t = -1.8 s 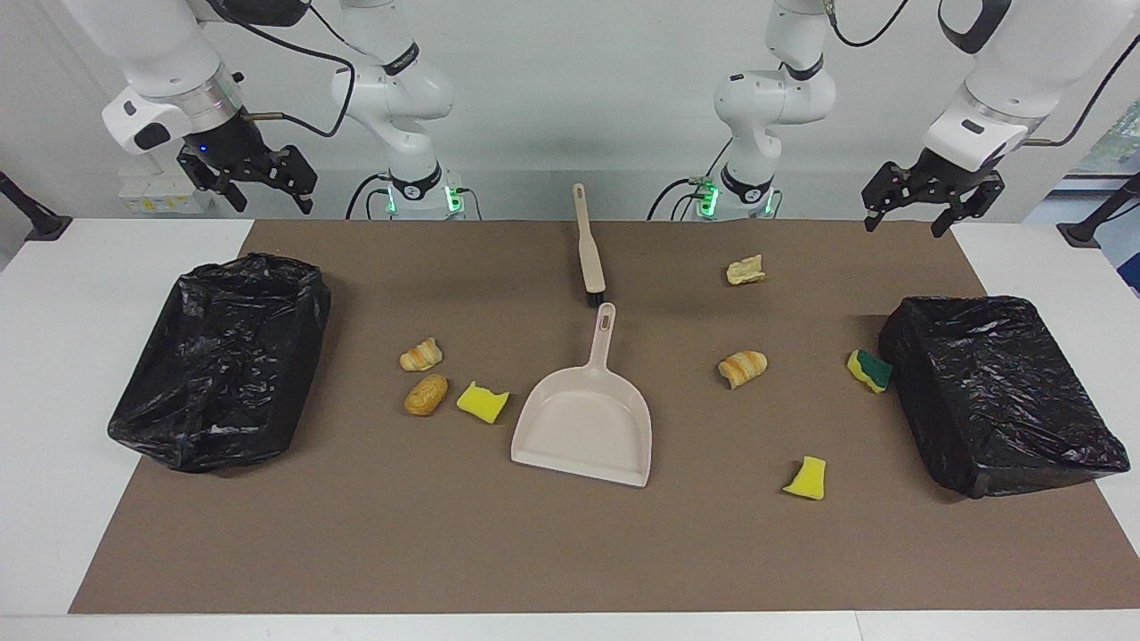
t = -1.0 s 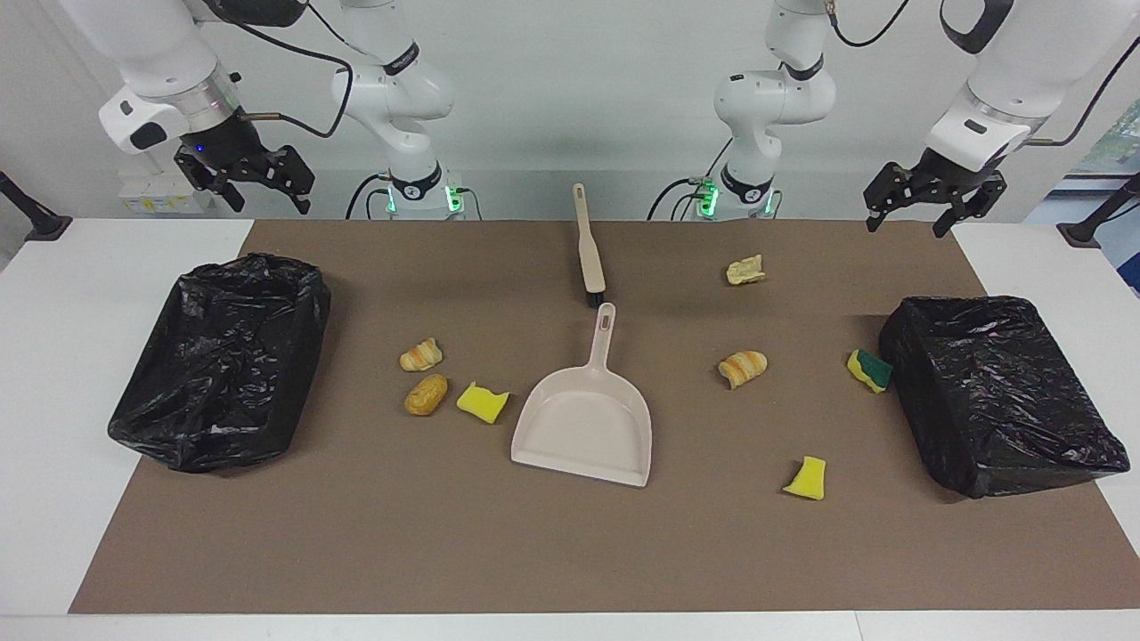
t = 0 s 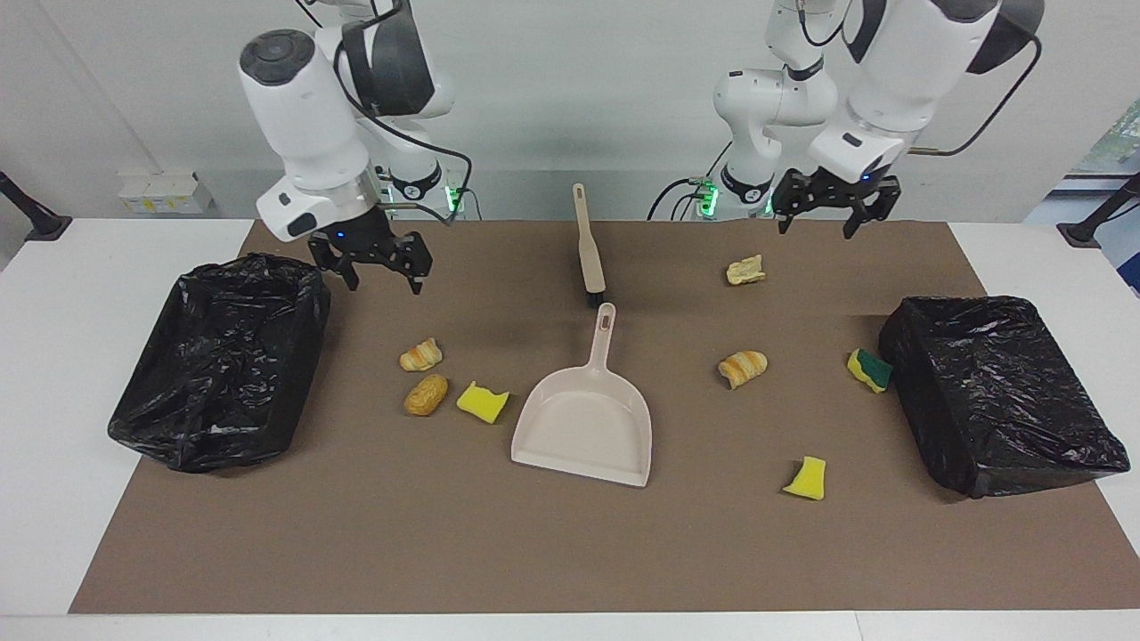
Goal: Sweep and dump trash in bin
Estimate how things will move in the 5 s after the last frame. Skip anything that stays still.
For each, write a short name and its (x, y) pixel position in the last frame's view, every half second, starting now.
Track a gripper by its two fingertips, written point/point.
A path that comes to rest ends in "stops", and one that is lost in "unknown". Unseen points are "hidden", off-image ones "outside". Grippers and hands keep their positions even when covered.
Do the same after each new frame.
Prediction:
beige dustpan: (584, 411) (584, 411) (584, 411) (584, 411) (584, 411) (572, 410) (581, 416) (594, 408) (587, 392) (568, 368) (559, 355)
beige hand brush: (590, 251) (590, 251) (590, 251) hidden hidden hidden (698, 267) (803, 315) (879, 343) (879, 345) (811, 343)
green and yellow sponge: (869, 370) (869, 370) (869, 370) (869, 370) (869, 370) (869, 370) (869, 370) (869, 370) (869, 370) (858, 370) (807, 370)
robot's left gripper: (786, 229)/(845, 233) (666, 217)/(717, 224) (605, 214)/(650, 218) (573, 219)/(614, 221) (563, 216)/(597, 218) (591, 218)/(602, 218) (668, 216)/(681, 215) (785, 268)/(799, 266) (856, 298)/(870, 295) (861, 300)/(875, 296) (803, 300)/(816, 297)
robot's right gripper: (357, 287)/(416, 290) (444, 317)/(498, 325) (499, 331)/(549, 339) (568, 331)/(614, 343) (582, 333)/(618, 341) (589, 331)/(606, 334) (579, 336)/(596, 337) (546, 331)/(562, 325) (512, 332)/(525, 321) (482, 333)/(488, 319) (476, 327)/(481, 313)

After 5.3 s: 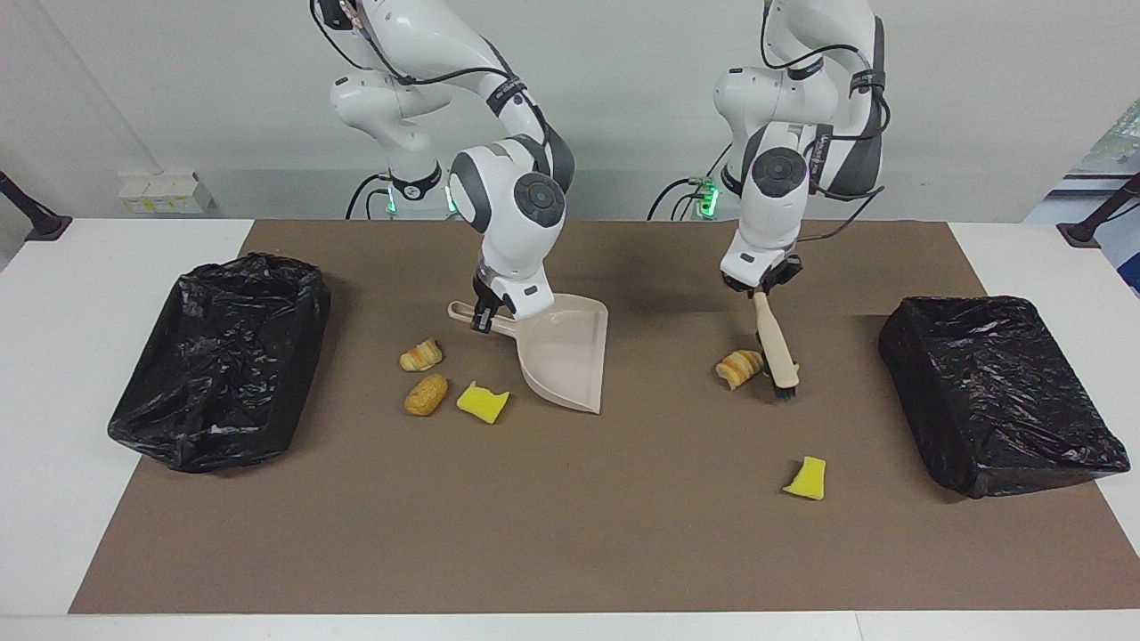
beige dustpan: (554, 349) (561, 354) (563, 354) (562, 355) (561, 356) (561, 356) (562, 357) (564, 358) (583, 346) (591, 338) (591, 337)
beige hand brush: (775, 342) (768, 304) (764, 247) (754, 251) (744, 264) (736, 312) (748, 338) (804, 401) (859, 467) (852, 463) (812, 421)
green and yellow sponge: (780, 370) (759, 329) (759, 265) (756, 260) (754, 263) (744, 314) (718, 343) (709, 346) stops
striped croissant: (739, 369) (710, 374) stops
pale crumpled scrap: hidden (745, 271) (745, 271) (747, 276) (749, 280) (742, 334) (739, 350) stops
yellow sponge piece: (807, 477) (807, 477) (807, 477) (807, 477) (807, 477) (807, 477) (807, 477) (807, 477) (807, 477) (798, 464) (774, 440)
robot's left gripper: (750, 295)/(763, 293) (741, 252)/(754, 249) (748, 193)/(761, 191) (751, 164)/(764, 164) (740, 205)/(752, 206) (718, 260)/(730, 260) (715, 284)/(728, 282) (783, 332)/(797, 333) (841, 413)/(857, 414) (858, 418)/(874, 423) (825, 360)/(840, 365)
robot's right gripper: (477, 329)/(481, 314) (483, 339)/(487, 325) (484, 340)/(487, 326) (483, 339)/(487, 325) (481, 341)/(485, 327) (481, 341)/(485, 328) (482, 342)/(486, 328) (483, 344)/(487, 330) (501, 339)/(503, 326) (516, 333)/(518, 320) (515, 332)/(516, 319)

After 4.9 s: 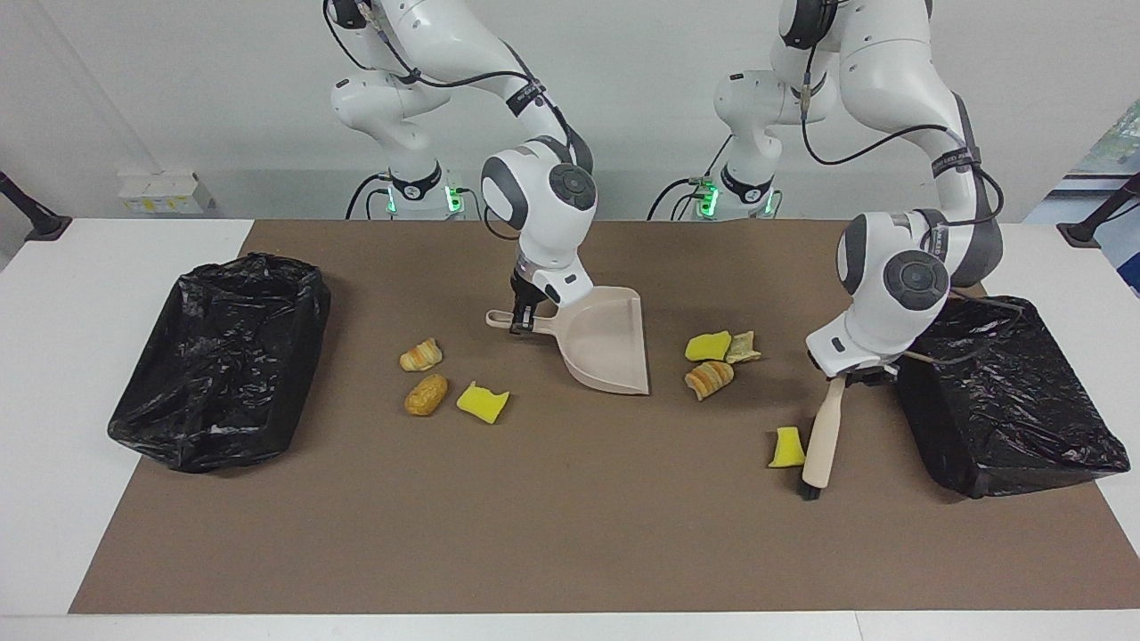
beige hand brush: (825, 434) (760, 368) (744, 341) (775, 332) (780, 335) (758, 336) (712, 324) (675, 308) (688, 323) (723, 363) (728, 382)
green and yellow sponge: (709, 345) (707, 345) (687, 335) (689, 338) (689, 338) (685, 337) (660, 328) (617, 311) (598, 309) stops
striped croissant: (709, 377) (706, 376) (697, 371) (696, 370) (696, 370) (695, 370) (678, 364) (634, 352) (592, 343) (571, 339) (570, 340)
pale crumpled scrap: (743, 347) (739, 347) (719, 337) (721, 340) (721, 340) (716, 338) (687, 329) (641, 314) (625, 311) (617, 311) (616, 312)
yellow sponge piece: (787, 449) (721, 405) (696, 396) (695, 395) (695, 395) (695, 395) (695, 395) (695, 395) (695, 395) (695, 395) (684, 387)
robot's left gripper: (832, 379)/(846, 384) (772, 315)/(785, 319) (753, 292)/(767, 296) (793, 280)/(807, 282) (784, 280)/(797, 283) (760, 286)/(773, 288) (709, 274)/(721, 276) (657, 248)/(669, 249) (648, 246)/(660, 247) (721, 314)/(735, 315) (728, 343)/(741, 345)

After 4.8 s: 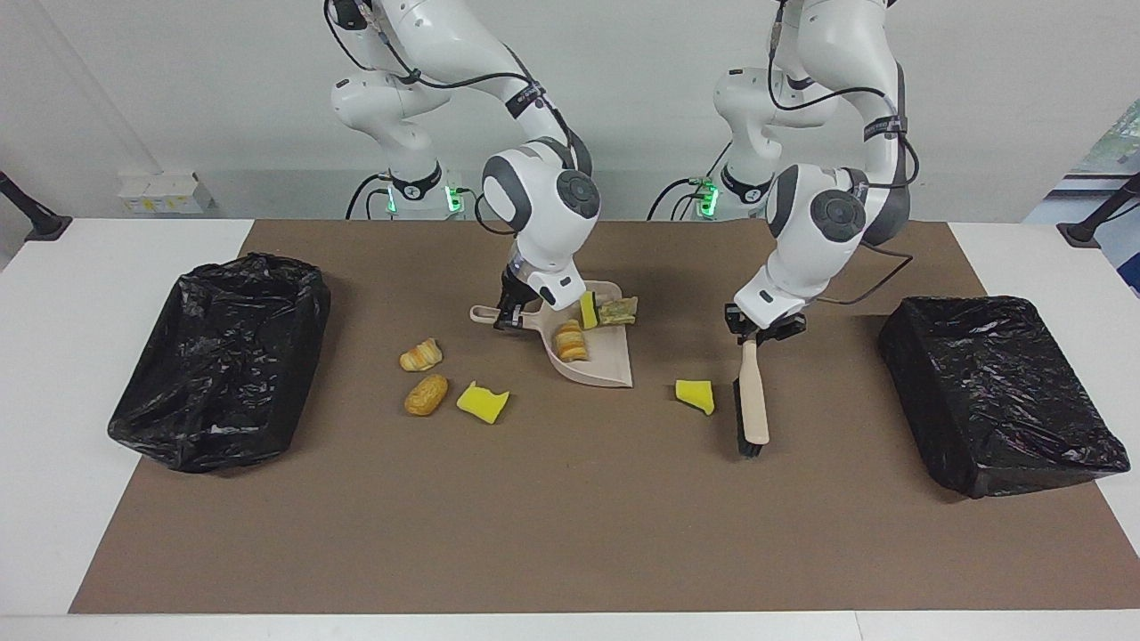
beige dustpan: (577, 331) (577, 331) (577, 332) (573, 335) (554, 338) (500, 342) (388, 336) (274, 324) (199, 320) (161, 319) (157, 317)
beige hand brush: (750, 395) (705, 369) (662, 335) (639, 317) (657, 320) (654, 291) (624, 259) (610, 246) (604, 239) stops
green and yellow sponge: (590, 310) (590, 310) (586, 307) (580, 306) (562, 309) (511, 311) (405, 303) (293, 289) (221, 285) (214, 290) (281, 303)
striped croissant: (570, 340) (570, 340) (570, 341) (566, 344) (549, 350) (496, 356) (382, 350) (263, 337) (185, 329) (175, 336) (244, 363)
pale crumpled scrap: (616, 312) (616, 312) (611, 312) (604, 313) (589, 316) (541, 316) (435, 310) (323, 299) (252, 299) (236, 313) (278, 338)
yellow sponge piece: (695, 395) (674, 378) (627, 356) (593, 344) (577, 350) (526, 355) (412, 348) (294, 335) (220, 333) (210, 345) (267, 372)
robot's left gripper: (741, 341)/(754, 343) (703, 322)/(715, 325) (650, 277)/(662, 278) (630, 272)/(643, 273) (662, 276)/(675, 276) (639, 238)/(651, 237) (591, 196)/(603, 195) (591, 204)/(602, 203) (586, 205)/(605, 203) (583, 214)/(622, 209) (616, 239)/(660, 234)
robot's right gripper: (499, 328)/(500, 314) (499, 328)/(500, 314) (499, 328)/(500, 314) (497, 333)/(498, 319) (460, 344)/(461, 329) (398, 352)/(400, 336) (279, 352)/(284, 335) (166, 329)/(173, 312) (41, 290)/(53, 273) (54, 290)/(66, 273) (17, 262)/(29, 245)

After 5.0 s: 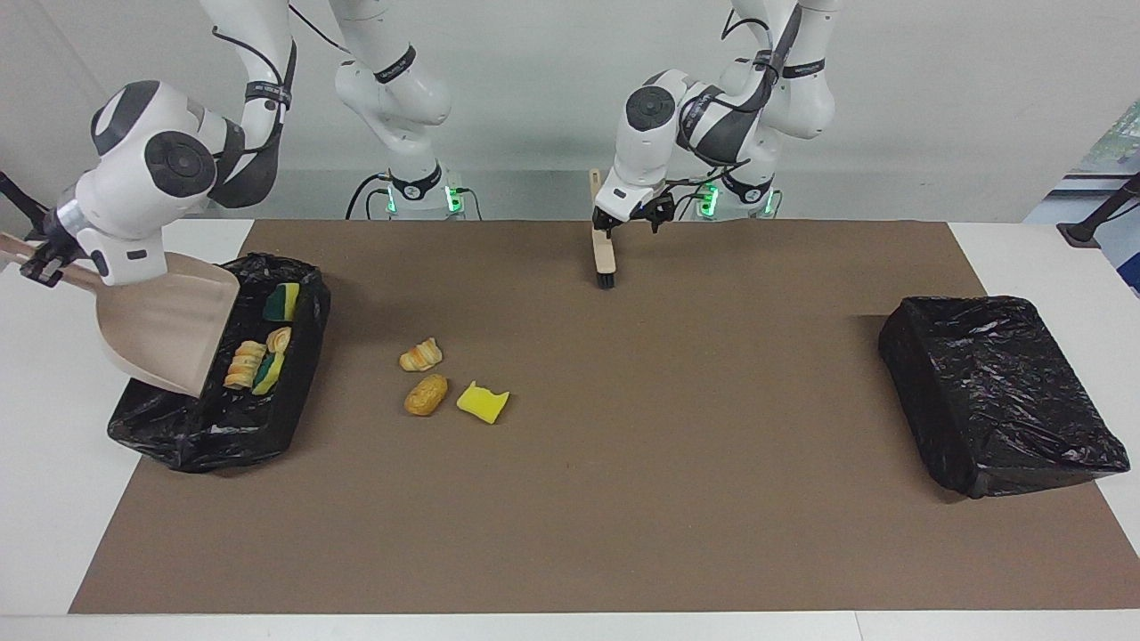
beige dustpan: (157, 317) (179, 313) (277, 337) (452, 381) (497, 389) (590, 393) (620, 392) stops
robot's left gripper: (621, 241)/(665, 236) (694, 250)/(745, 249) (755, 247)/(812, 249) (804, 235)/(866, 240) (841, 234)/(905, 237) (847, 241)/(913, 243) (853, 231)/(918, 234) stops
robot's right gripper: (12, 258)/(25, 241) (84, 278)/(98, 263) (242, 293)/(258, 281) (398, 305)/(415, 298) (520, 306)/(537, 304) (598, 318)/(614, 318) (598, 308)/(635, 306) (593, 256)/(636, 251) (584, 222)/(623, 223) (578, 195)/(616, 200) (584, 200)/(602, 203)

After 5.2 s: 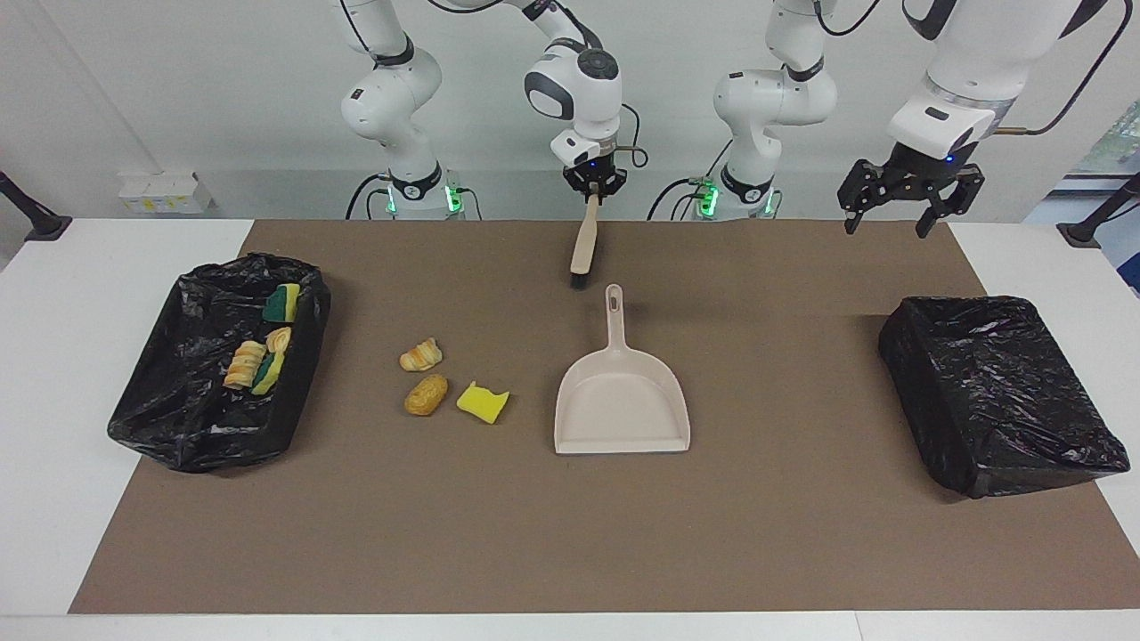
beige dustpan: (622, 392) (622, 392) (622, 392) (622, 392) (622, 392) (622, 392) (622, 392) (622, 392) (626, 389) (626, 373) (619, 357)
beige hand brush: (586, 237) (567, 239) (533, 246) (491, 271) (418, 319) (373, 357) (366, 381) (372, 400) (393, 401) (404, 391) (389, 366)
robot's left gripper: (854, 229)/(919, 231) (854, 229)/(919, 231) (854, 229)/(920, 231) (854, 229)/(920, 231) (854, 229)/(920, 231) (797, 226)/(860, 229) (652, 281)/(704, 281) (588, 318)/(635, 317) (602, 325)/(625, 324) (637, 302)/(653, 305) (665, 291)/(678, 300)
robot's right gripper: (589, 202)/(600, 203) (565, 188)/(578, 189) (524, 207)/(537, 208) (481, 230)/(494, 233) (432, 263)/(446, 265) (372, 299)/(387, 301) (363, 333)/(378, 334) (369, 348)/(383, 349) (392, 349)/(406, 348) (402, 336)/(415, 335) (381, 310)/(396, 310)

